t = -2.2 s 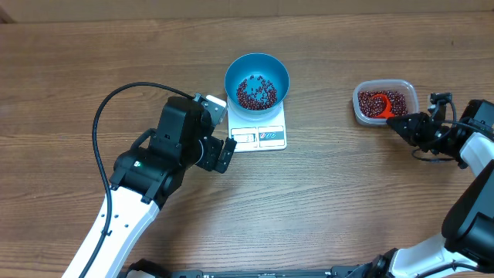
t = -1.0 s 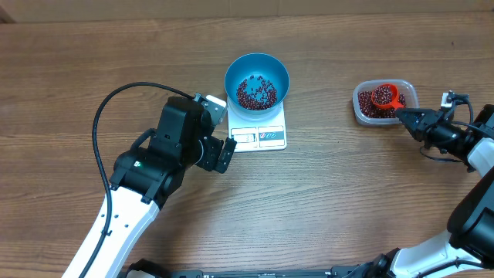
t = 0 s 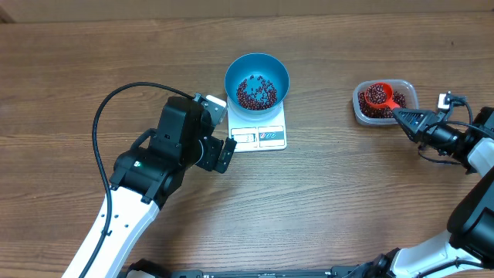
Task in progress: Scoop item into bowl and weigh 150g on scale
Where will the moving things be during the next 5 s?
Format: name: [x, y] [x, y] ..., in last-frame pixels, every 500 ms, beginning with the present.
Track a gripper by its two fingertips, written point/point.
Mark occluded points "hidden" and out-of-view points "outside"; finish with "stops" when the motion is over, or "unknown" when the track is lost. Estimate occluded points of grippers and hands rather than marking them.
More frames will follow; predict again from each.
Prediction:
red measuring scoop: [381, 97] [338, 89] [298, 80] [276, 71] [273, 67] [274, 64] [276, 62] [298, 62] [350, 66] [390, 85] [403, 99]
robot's right gripper: [393, 112]/[393, 112] [360, 107]/[360, 107] [313, 91]/[313, 91] [294, 83]/[294, 83] [291, 82]/[291, 81] [292, 81]/[292, 81] [295, 76]/[295, 76] [306, 73]/[306, 73] [365, 86]/[365, 86] [407, 105]/[407, 105] [405, 111]/[405, 111]

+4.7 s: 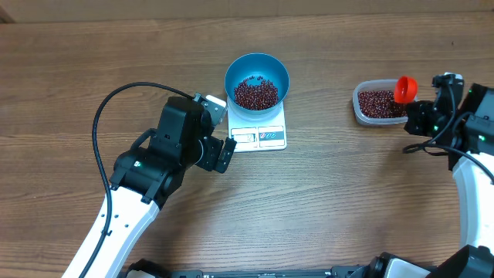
red measuring scoop: [406, 92] [401, 103] [396, 103] [383, 105] [379, 107] [375, 106] [372, 103] [375, 102] [391, 103] [382, 95] [373, 87]
robot's right gripper: [408, 107]/[408, 107] [402, 116]/[402, 116] [397, 117]/[397, 117] [384, 122]/[384, 122] [379, 123]/[379, 123] [379, 121]/[379, 121] [371, 118]/[371, 118] [377, 118]/[377, 118] [398, 119]/[398, 119] [398, 112]/[398, 112] [385, 108]/[385, 108]

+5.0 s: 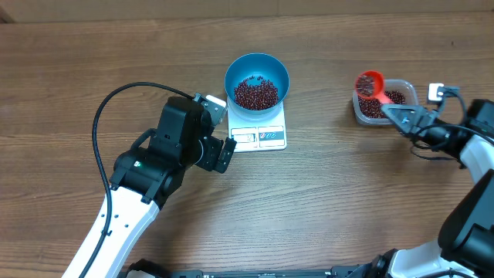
red measuring scoop: [372, 86] [334, 84] [303, 80] [285, 74] [278, 73] [277, 72] [275, 70] [274, 69] [312, 64] [369, 59] [396, 90]
robot's right gripper: [381, 108]/[381, 108] [347, 104]/[347, 104] [318, 97]/[318, 97] [297, 90]/[297, 90] [294, 89]/[294, 89] [294, 89]/[294, 89] [294, 83]/[294, 83] [294, 83]/[294, 83] [313, 74]/[313, 74] [377, 81]/[377, 81] [405, 112]/[405, 112]

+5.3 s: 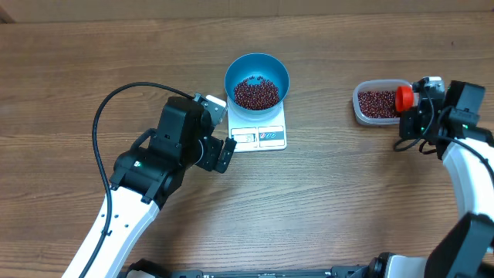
red measuring scoop: [404, 100] [398, 104] [379, 104] [384, 104] [397, 102] [395, 103] [390, 104] [378, 105] [369, 105] stops
robot's right gripper: [405, 116]/[405, 116] [397, 121]/[397, 121] [383, 120]/[383, 120] [389, 119]/[389, 119] [400, 118]/[400, 118] [398, 118]/[398, 118] [394, 122]/[394, 122] [378, 121]/[378, 121] [370, 122]/[370, 122] [365, 122]/[365, 122] [369, 122]/[369, 122]

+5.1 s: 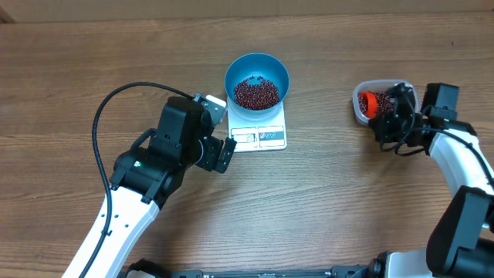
red measuring scoop: [368, 106] [374, 104] [380, 99] [383, 93] [360, 82] [322, 74] [294, 73] [276, 72] [272, 72] [271, 74] [288, 74]
robot's right gripper: [372, 123]/[372, 123] [373, 122]/[373, 122] [384, 114]/[384, 114] [391, 110]/[391, 110] [368, 103]/[368, 103] [323, 92]/[323, 92] [293, 91]/[293, 91] [289, 91]/[289, 91] stops

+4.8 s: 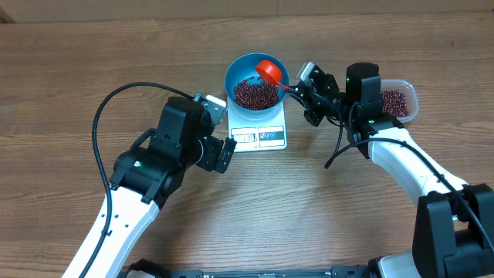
red measuring scoop: [271, 74] [313, 73] [354, 73] [376, 95] [376, 100] [377, 104] [378, 103] [391, 98] [390, 101] [386, 104] [383, 105]
robot's right gripper: [289, 90]/[289, 90] [294, 87]/[294, 87] [364, 94]/[364, 94] [383, 116]/[383, 116] [380, 112]/[385, 111] [383, 108]/[384, 108] [384, 108]/[384, 108] [396, 104]/[396, 104] [395, 112]/[396, 112] [382, 115]/[382, 115] [379, 115]/[379, 115]

